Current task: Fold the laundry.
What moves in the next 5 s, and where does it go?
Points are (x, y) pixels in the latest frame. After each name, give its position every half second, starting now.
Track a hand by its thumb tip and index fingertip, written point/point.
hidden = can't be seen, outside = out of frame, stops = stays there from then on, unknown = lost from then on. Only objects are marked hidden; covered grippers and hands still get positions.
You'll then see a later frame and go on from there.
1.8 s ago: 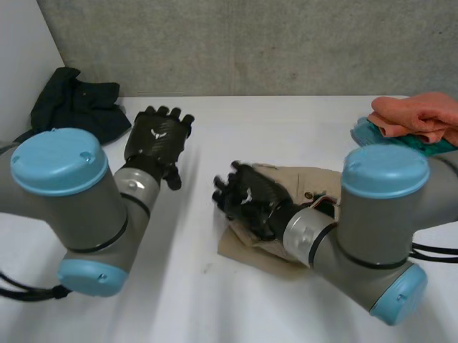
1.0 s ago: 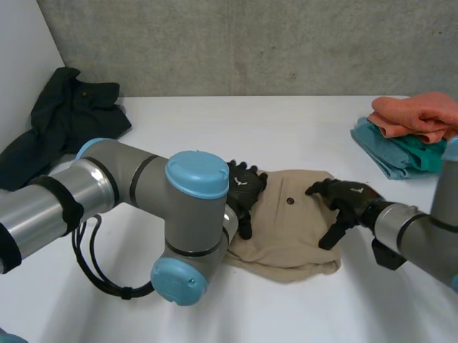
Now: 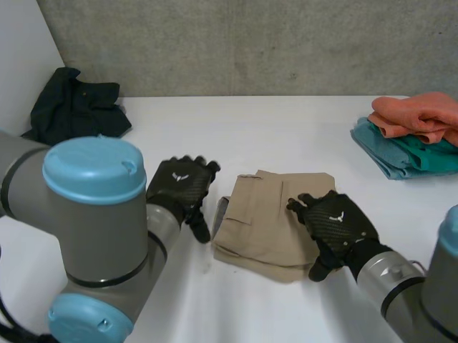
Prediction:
khaki shorts: (281, 224) (281, 222) (343, 165) (405, 108) (430, 94) (431, 101) (431, 101) (422, 120) (431, 129) (431, 124) (431, 119)
left robot hand: (205, 239)/(217, 167) (191, 249)/(195, 177) (186, 249)/(190, 178) (182, 249)/(185, 178) (180, 249)/(183, 179) (179, 247)/(183, 177) (178, 247)/(182, 177) (176, 249)/(180, 179) (176, 252)/(180, 182) (146, 215)/(144, 147) (116, 178)/(109, 113)
right robot hand: (314, 277)/(289, 205) (309, 264)/(295, 217) (368, 199)/(361, 164) (426, 133)/(428, 111) outside outside (457, 100)/(446, 69) (407, 129)/(415, 86) (417, 149)/(426, 110) (359, 176)/(355, 124) (301, 203)/(284, 138)

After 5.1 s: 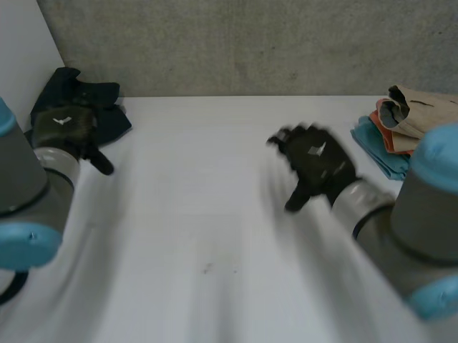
dark navy shorts: (64, 123) (64, 123) (64, 123) (64, 123) (68, 125) (168, 182) (216, 217) (210, 227) (193, 233) (175, 239) (160, 244)
left robot hand: (110, 171)/(102, 106) (107, 160)/(107, 106) (104, 149)/(111, 107) (67, 152)/(68, 117) (60, 152)/(61, 128) (180, 173)/(186, 143) (193, 195)/(204, 153) (140, 206)/(155, 154) (184, 186)/(198, 142) (228, 165)/(242, 131) (249, 154)/(263, 128)
right robot hand: (290, 208)/(270, 141) (285, 238)/(258, 171) (281, 269)/(246, 201) (278, 278)/(241, 209) (281, 277)/(243, 208) (303, 243)/(275, 172) (309, 226)/(280, 158) (305, 227)/(268, 166) (310, 238)/(272, 179) (315, 250)/(277, 192) (314, 255)/(276, 201)

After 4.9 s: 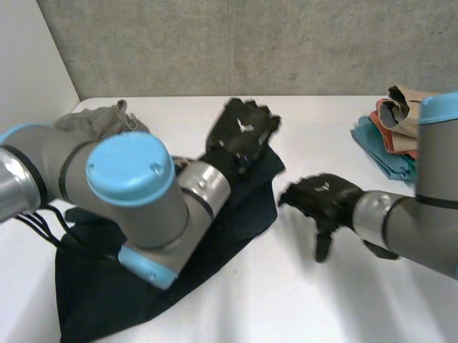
dark navy shorts: (162, 244) (153, 242) (145, 239) (185, 147) (223, 179) (236, 227) (236, 227) (240, 122) (241, 139) (242, 192) (243, 245)
left robot hand: (263, 149)/(277, 121) (193, 175)/(205, 152) (123, 201)/(133, 183) (146, 144)/(153, 117) (155, 218)/(168, 168) (134, 222)/(152, 162) (143, 199)/(157, 166) (128, 71)/(134, 43) (127, 113)/(131, 82) (133, 204)/(135, 171) (138, 296)/(139, 261)
right robot hand: (320, 259)/(281, 203) (289, 238)/(257, 194) (259, 218)/(233, 186) (271, 132)/(253, 98) (312, 194)/(286, 140) (326, 209)/(298, 151) (306, 202)/(288, 167) (329, 64)/(318, 35) (338, 108)/(328, 81) (341, 208)/(330, 182) (343, 307)/(333, 283)

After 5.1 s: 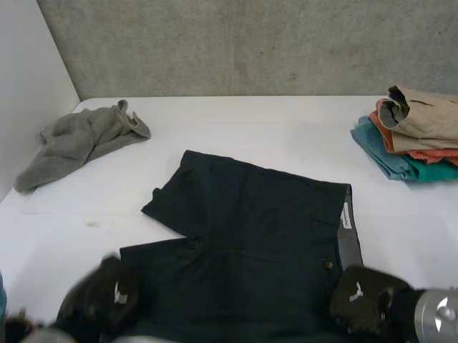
dark navy shorts: (243, 256) (269, 204) (262, 203) (263, 204) (288, 213) (327, 233) (310, 237) (292, 240) (288, 239) (289, 238) (293, 232)
left robot hand: (139, 314)/(140, 279) (188, 146)/(195, 124) (178, 164)/(187, 117) (174, 220)/(183, 153) (169, 223)/(179, 155) (172, 226)/(183, 157) (208, 246)/(221, 180) (244, 267)/(258, 203) (237, 248)/(256, 170) (213, 267)/(228, 191) (210, 270)/(225, 194)
right robot hand: (343, 327)/(333, 304) (345, 182)/(330, 161) (343, 228)/(325, 181) (348, 257)/(335, 211) (382, 235)/(367, 207) (391, 202)/(371, 173) (360, 231)/(339, 190) (330, 260)/(307, 206) (342, 262)/(311, 194) (343, 299)/(306, 236) (343, 268)/(321, 231)

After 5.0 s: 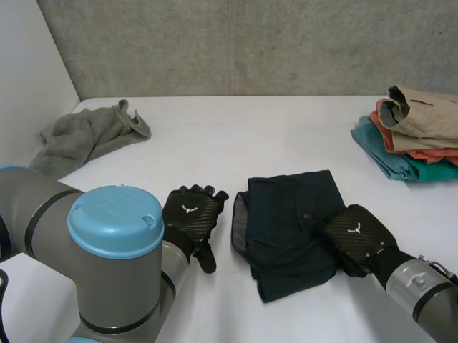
khaki shorts: (431, 118) (431, 118) (429, 123) (427, 127) (425, 132) stops
dark navy shorts: (293, 232) (322, 166) (422, 77) (420, 87) (418, 98) (417, 104) stops
grey towel: (81, 141) (81, 141) (81, 141) (81, 141) (81, 141) (81, 141) (84, 141) (89, 139) (89, 139) (91, 139) (119, 147)
left robot hand: (210, 270)/(225, 194) (203, 267)/(216, 193) (196, 264)/(208, 191) (193, 256)/(204, 183) (191, 248)/(200, 174) (159, 210)/(162, 139) (98, 157)/(94, 98) (74, 155)/(76, 112) (72, 157)/(76, 114) (74, 156)/(78, 119) (121, 166)/(128, 136)
right robot hand: (343, 268)/(321, 231) (340, 146)/(326, 120) outside outside outside outside (297, 240)/(267, 180) (295, 284)/(257, 224) (296, 282)/(259, 221) (296, 281)/(259, 220) (300, 275)/(264, 213)

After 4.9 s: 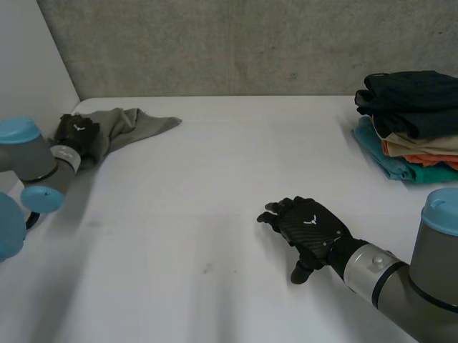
grey towel: (100, 136) (195, 193) (222, 224) (233, 236) (225, 236) (229, 228) (242, 214) (255, 208) (268, 214) (276, 222) (279, 231)
left robot hand: (93, 154)/(97, 126) (233, 216)/(251, 175) (183, 244)/(200, 184) (135, 256)/(150, 189) (123, 262)/(137, 194) (137, 268)/(152, 205) (154, 272)/(169, 219) (157, 259)/(170, 214) (138, 220)/(148, 181) (128, 197)/(137, 160) (131, 197)/(140, 159)
right robot hand: (296, 280)/(259, 219) (317, 252)/(286, 189) (315, 262)/(280, 197) (257, 274)/(217, 224) (218, 243)/(192, 208) (261, 206)/(247, 175) (331, 186)/(322, 157) (384, 193)/(371, 158) (411, 241)/(379, 187) (408, 278)/(368, 212) (363, 296)/(327, 231)

